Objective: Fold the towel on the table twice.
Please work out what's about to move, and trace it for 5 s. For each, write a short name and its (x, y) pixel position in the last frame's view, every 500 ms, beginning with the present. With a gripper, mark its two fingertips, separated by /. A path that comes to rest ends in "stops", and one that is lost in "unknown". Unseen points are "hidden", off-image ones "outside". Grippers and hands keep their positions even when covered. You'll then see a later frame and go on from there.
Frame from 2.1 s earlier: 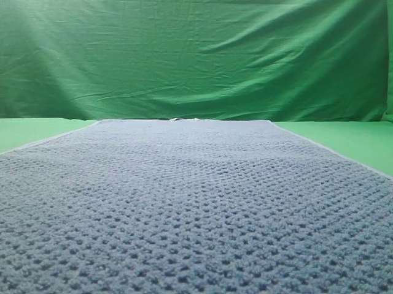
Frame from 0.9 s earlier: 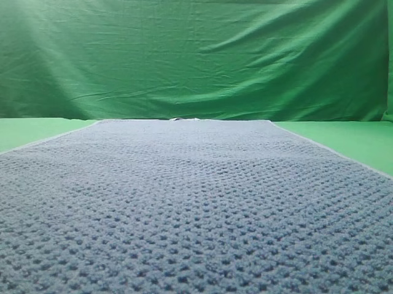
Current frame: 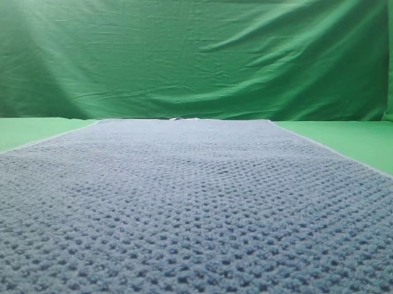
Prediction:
blue waffle-weave towel: (195, 211) (195, 211) (195, 211) (195, 211) (195, 211) (195, 211) (195, 211) (195, 211) (195, 211) (195, 209) (185, 155)
left gripper: outside outside outside outside outside outside (16, 134)/(77, 132) (15, 143)/(70, 145) (35, 145)/(64, 145) (52, 143)/(59, 144) (53, 141)/(60, 142)
right gripper: outside outside outside outside (369, 33)/(389, 35) (329, 78)/(366, 79) (288, 123)/(342, 123) (268, 145)/(329, 145) (276, 145)/(309, 144) (284, 138)/(292, 137) (273, 73)/(280, 71)

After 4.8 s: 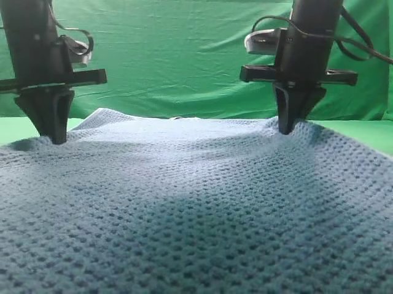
blue waffle-weave towel: (196, 207) (173, 98) (177, 70) (172, 68) (173, 68) (192, 76) (195, 81) (196, 115) (189, 131) (185, 138) (181, 137)
left gripper: (53, 141)/(60, 142) outside outside outside outside outside outside outside (38, 79)/(45, 77) (49, 96)/(57, 95) (45, 97)/(52, 96)
right gripper: (285, 132)/(292, 130) (260, 8)/(266, 7) outside outside outside outside outside (345, 58)/(356, 58) (308, 86)/(316, 84) (288, 108)/(296, 106) (277, 105)/(285, 104)

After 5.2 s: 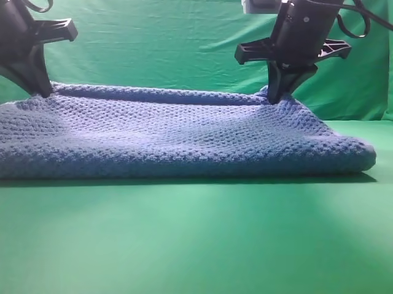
blue waffle-weave towel: (180, 135) (180, 142) (180, 149) stops

